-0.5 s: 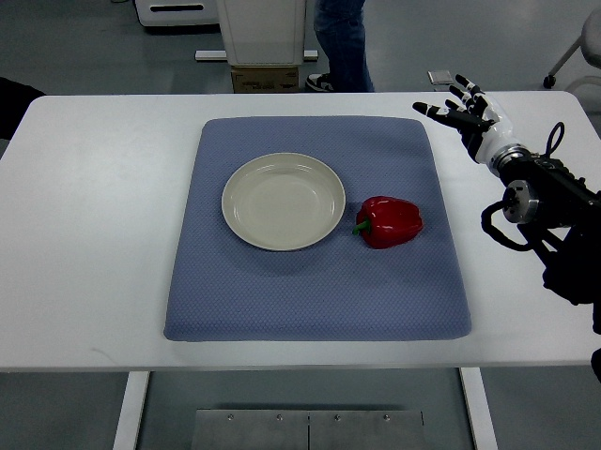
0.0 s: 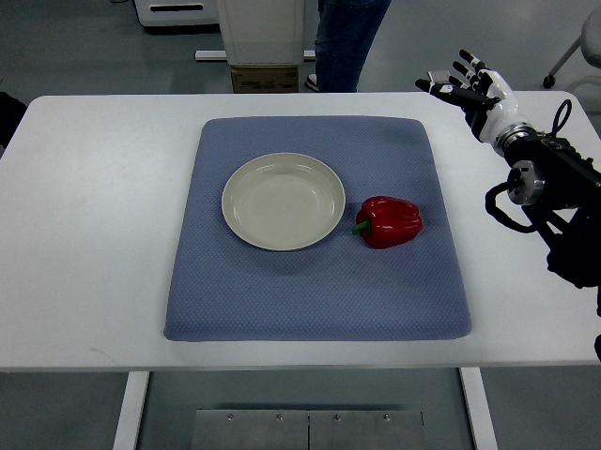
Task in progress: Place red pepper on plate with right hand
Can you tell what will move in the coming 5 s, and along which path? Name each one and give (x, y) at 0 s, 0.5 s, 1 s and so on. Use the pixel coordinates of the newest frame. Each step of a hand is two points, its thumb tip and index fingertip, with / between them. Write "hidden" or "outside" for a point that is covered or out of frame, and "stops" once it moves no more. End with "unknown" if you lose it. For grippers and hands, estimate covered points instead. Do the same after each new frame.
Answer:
right robot hand: (417, 83)/(461, 52) (422, 85)/(466, 54) (427, 87)/(471, 56) (432, 89)/(476, 58) (419, 102)/(456, 60) (402, 149)/(417, 82) (392, 189)/(386, 110) (386, 227)/(363, 148) (385, 245)/(358, 167) (378, 249)/(352, 172) (381, 249)/(356, 178)

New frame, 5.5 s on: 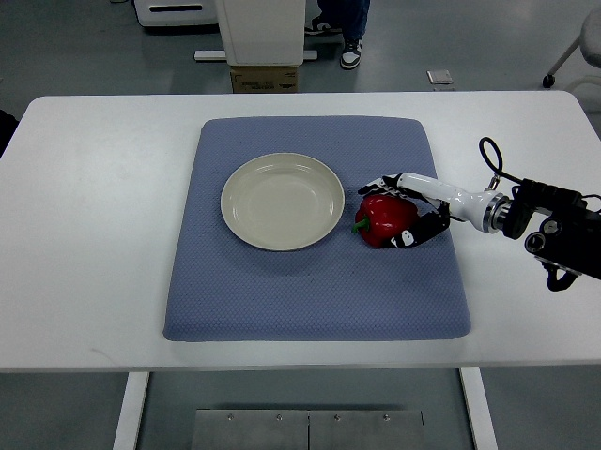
red bell pepper: (388, 221) (387, 214) (360, 166) (296, 182) (270, 194) (275, 196) (281, 199) stops
right robot hand: (381, 244)/(359, 191) (379, 235)/(360, 188) (348, 185)/(335, 138) (284, 202)/(267, 155) (257, 213)/(241, 167) (263, 217)/(247, 166) (270, 220)/(254, 165) (266, 205)/(257, 131) (307, 153)/(320, 83) (370, 119)/(407, 73) (394, 105)/(440, 80)

